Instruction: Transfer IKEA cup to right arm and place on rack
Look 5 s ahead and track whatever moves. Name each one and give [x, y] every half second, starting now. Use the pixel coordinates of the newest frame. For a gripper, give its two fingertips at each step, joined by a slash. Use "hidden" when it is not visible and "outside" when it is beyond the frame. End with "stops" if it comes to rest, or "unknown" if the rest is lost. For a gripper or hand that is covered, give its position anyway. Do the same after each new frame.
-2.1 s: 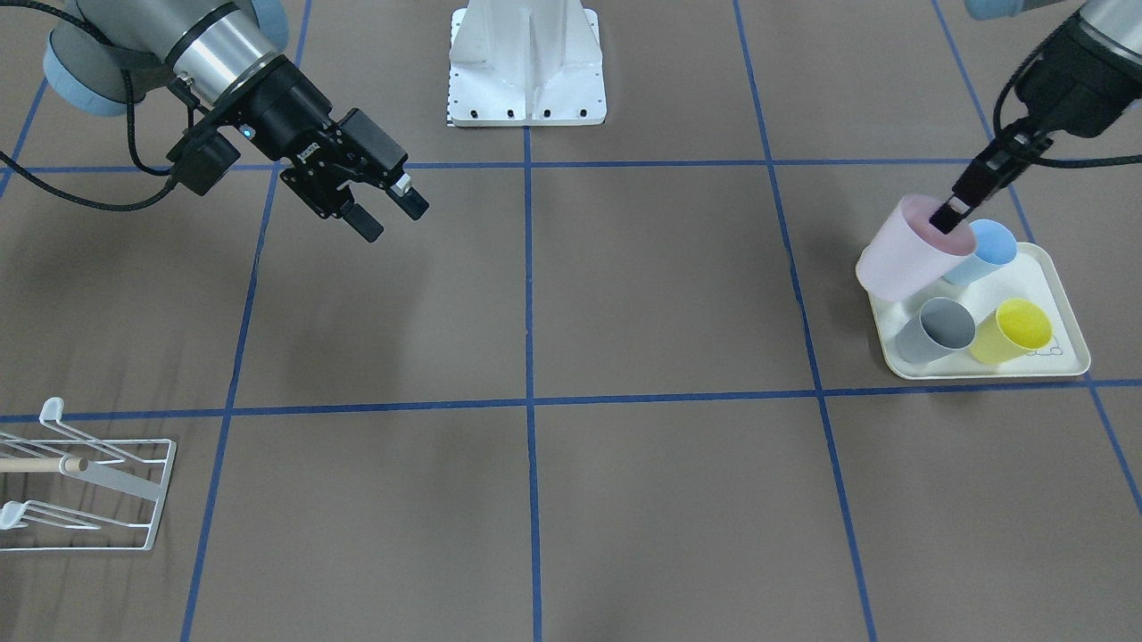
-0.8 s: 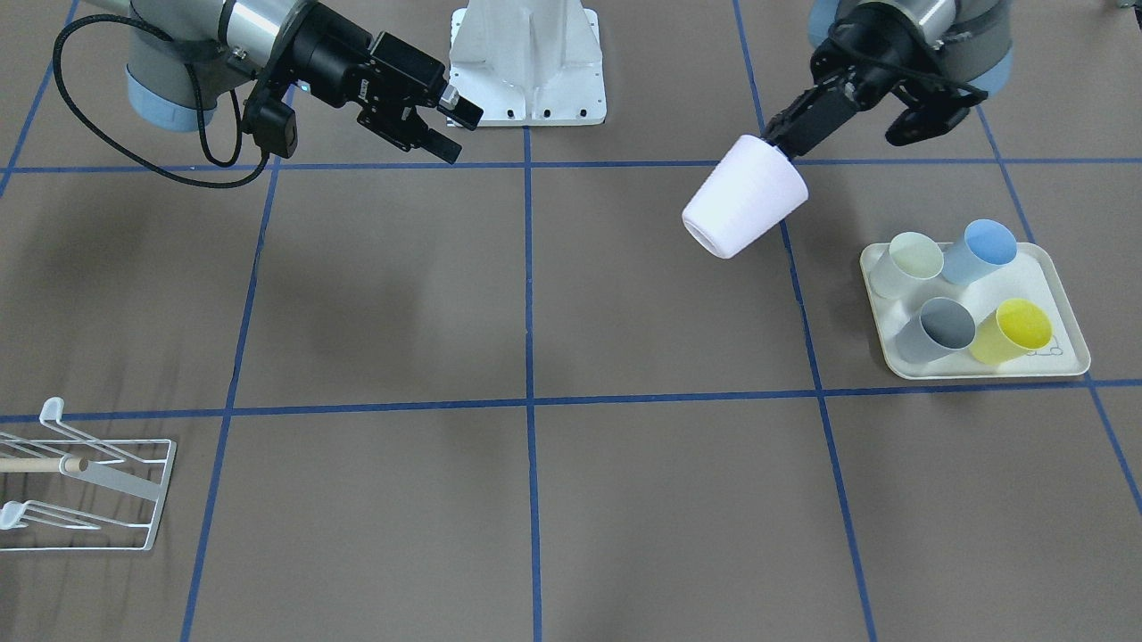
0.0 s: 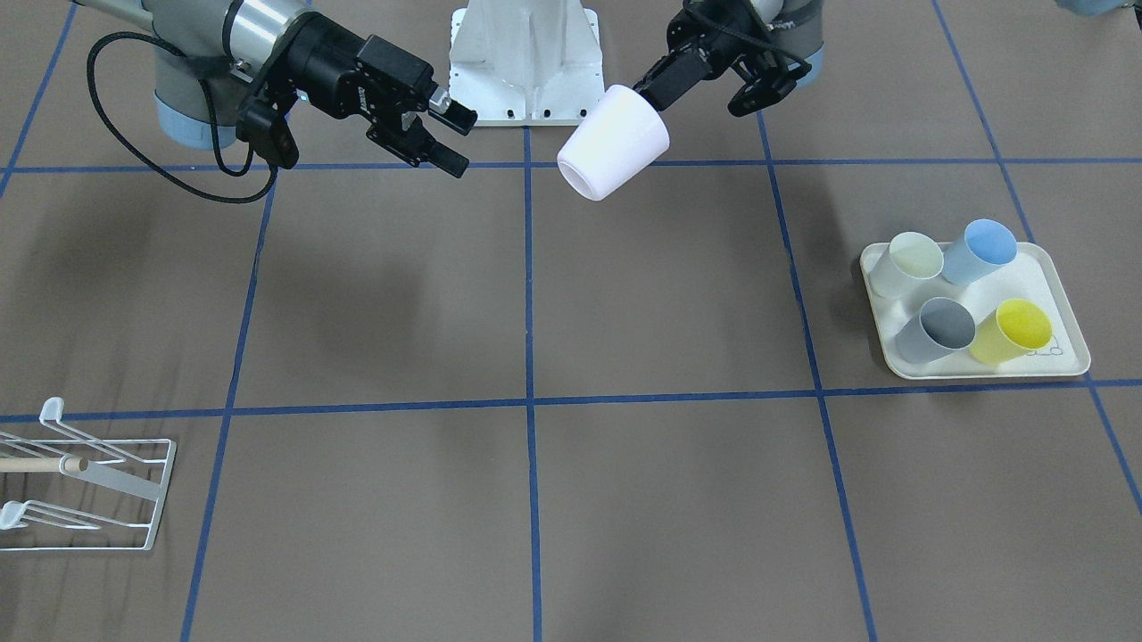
pink cup: [614, 143] [594, 142] [574, 141] [555, 141] [547, 137] [540, 134] [534, 130] [534, 133] [519, 153] [486, 198] [428, 272]
robot's left gripper: [613, 138]/[614, 138] [587, 143]/[587, 143] [571, 142]/[571, 142] [558, 137]/[558, 137] [552, 134]/[552, 133] [546, 129]/[546, 129] [540, 126]/[541, 126] [539, 125]/[540, 125] [539, 125]/[549, 107] [545, 126]/[558, 96] [563, 139]/[563, 96]
robot's right gripper: [471, 126]/[463, 167] [482, 129]/[474, 169] [506, 133]/[498, 171] [512, 140]/[503, 176] [523, 139]/[513, 175] [528, 142]/[518, 178] [530, 141]/[520, 177] [536, 158]/[527, 183] [532, 166]/[524, 189] [502, 200]/[494, 226] [431, 306]/[411, 330]

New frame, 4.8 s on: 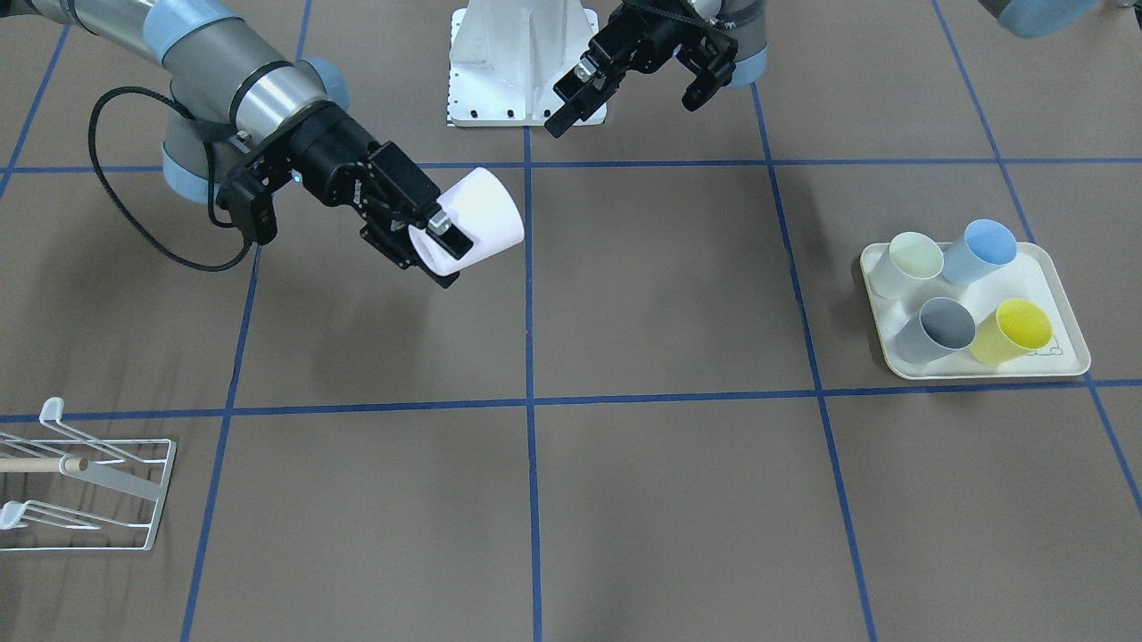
pink cup: [469, 221] [383, 326] [266, 391] [144, 449] [66, 487] hidden hidden hidden hidden hidden hidden
robot's left gripper: [551, 131]/[560, 95] [601, 168]/[596, 125] [692, 228]/[669, 207] [833, 251]/[801, 252] [948, 248]/[908, 257] [1019, 242]/[970, 252] [1030, 240]/[980, 250] stops
robot's right gripper: [465, 252]/[453, 279] [390, 355]/[360, 375] [287, 428]/[245, 441] [150, 495]/[91, 499] outside outside outside outside outside outside outside

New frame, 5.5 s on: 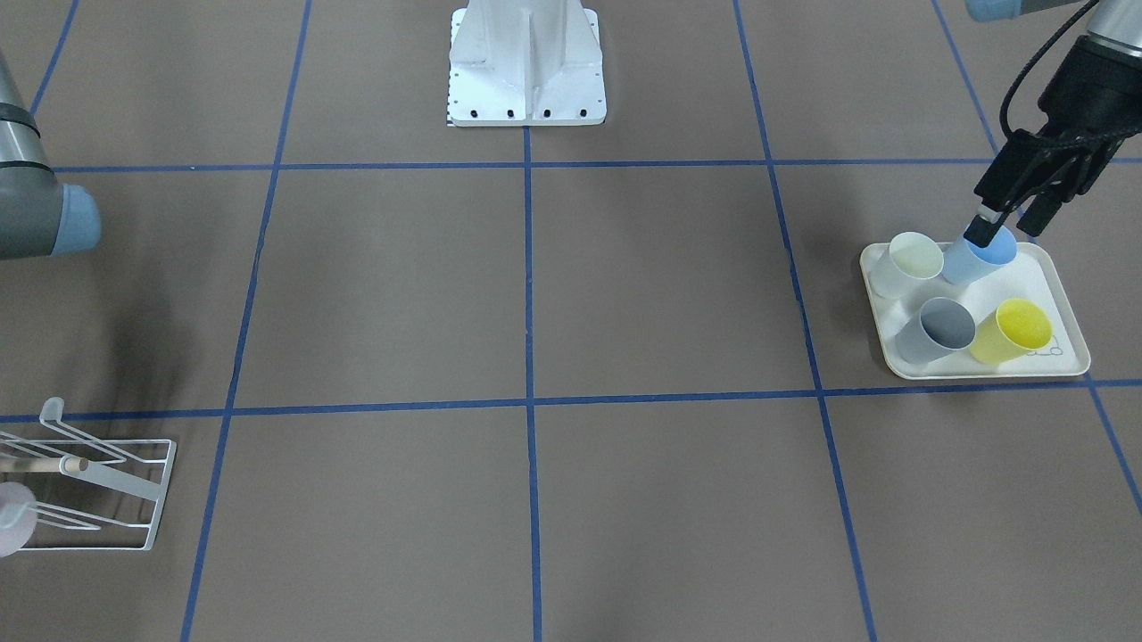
robot's left gripper: [1026, 233]/[976, 242] [1023, 233]/[974, 242] [1030, 233]/[977, 242] [1086, 223]/[1018, 232] [1135, 223]/[1057, 228] [1135, 259]/[1065, 255] [1135, 308]/[1073, 306] [1102, 323]/[1045, 325] [1082, 324]/[1024, 326] [1069, 323]/[1015, 326] [1053, 326]/[1021, 328]
robot's right gripper: outside outside outside outside [110, 328]/[36, 348] [234, 252]/[190, 282] [291, 225]/[253, 257] [301, 225]/[263, 256] stops

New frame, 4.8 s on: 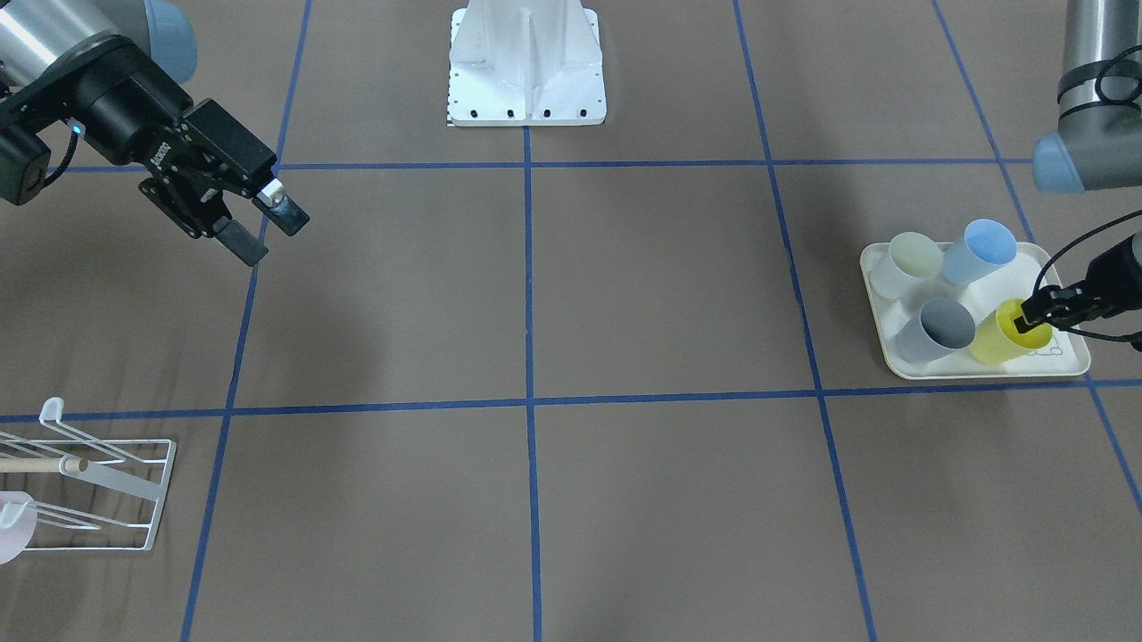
yellow cup: [1012, 332] [1019, 327] [1019, 313] [1002, 276] [985, 240] [953, 214] [872, 223] [790, 231] [737, 209] [695, 176] [652, 154]
robot's left gripper: [1063, 324]/[1016, 327] [1039, 326]/[1030, 326] [1082, 315]/[1081, 316] [1122, 254]/[1121, 254] [1099, 197]/[1098, 197] [977, 196]/[976, 197] [886, 211]/[886, 211] [799, 220]/[799, 221] [748, 214]/[748, 214] [693, 173]/[694, 172] [650, 151]/[651, 151]
robot's right gripper: [302, 228]/[263, 257] [300, 228]/[262, 258] [300, 228]/[261, 257] [298, 230]/[259, 259] [304, 225]/[266, 253] [375, 199]/[340, 227] [449, 166]/[421, 193] [497, 137]/[471, 167] [514, 128]/[488, 161] [526, 122]/[502, 158] [542, 109]/[518, 148]

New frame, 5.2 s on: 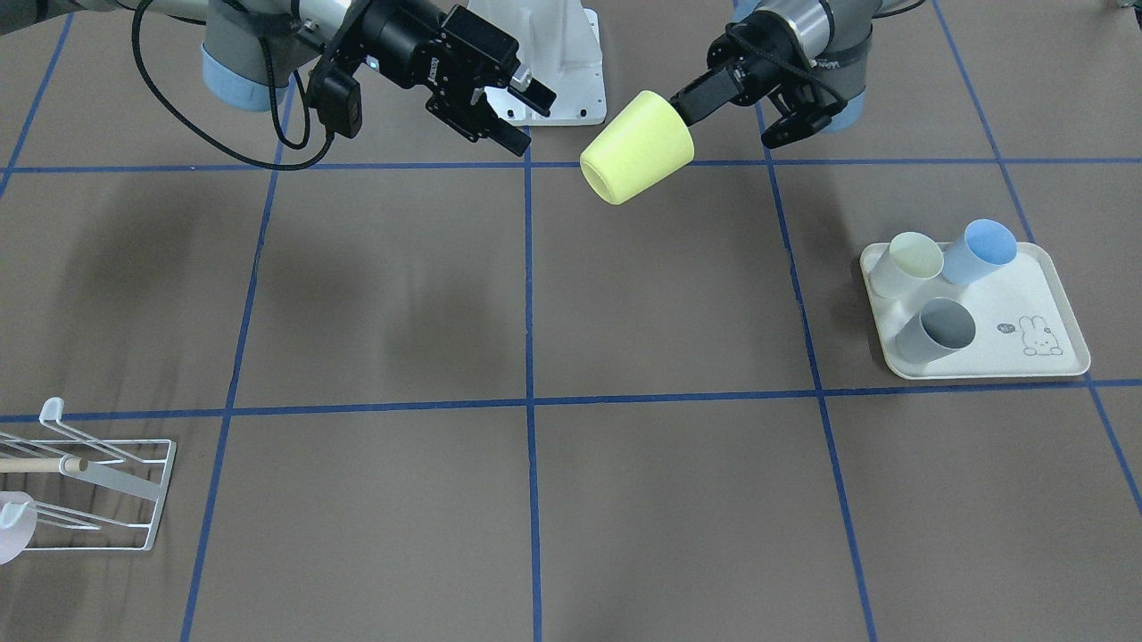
yellow cup: [637, 148] [617, 139] [598, 129] [578, 120] [570, 115] [564, 111] [558, 106] [555, 106] [553, 108] [525, 132] [443, 204]
robot's left gripper: [637, 146]/[638, 145] [607, 134]/[607, 133] [594, 127]/[594, 127] [581, 120]/[581, 119] [570, 113]/[570, 112] [563, 107]/[563, 107] [561, 106]/[562, 105] [560, 105]/[561, 105] [558, 105]/[570, 93] [563, 106]/[589, 81] [570, 110]/[594, 81]
robot's right gripper: [547, 106]/[524, 146] [558, 102]/[535, 142] [559, 107]/[536, 146] [561, 108]/[537, 146] [562, 108]/[538, 146] [562, 108]/[538, 146] [564, 113]/[540, 150] [566, 118]/[544, 151] [565, 128]/[548, 153] [549, 141]/[532, 168] [490, 201]/[474, 229]

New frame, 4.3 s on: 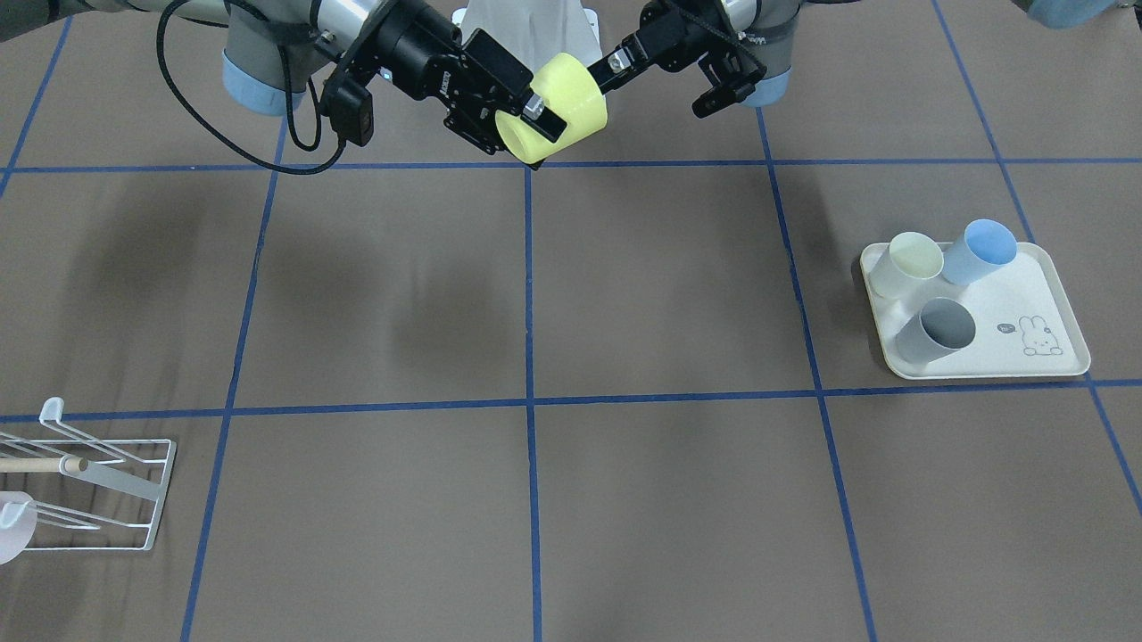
yellow cup: [551, 109] [470, 181] [388, 252] [306, 324] [180, 417] [50, 510] [5, 541] [0, 542] [20, 540] [40, 538] [50, 532]
robot's left gripper: [562, 105]/[587, 80] [568, 109]/[593, 82] [583, 122]/[602, 84] [629, 174]/[622, 134] [728, 220]/[704, 198] [834, 235]/[804, 223] [849, 230]/[819, 218] stops
robot's right gripper: [558, 133]/[541, 160] [515, 178]/[498, 206] [419, 253]/[400, 281] [313, 346]/[277, 364] [177, 437]/[116, 437] [4, 552]/outside outside outside outside outside [32, 543]/outside

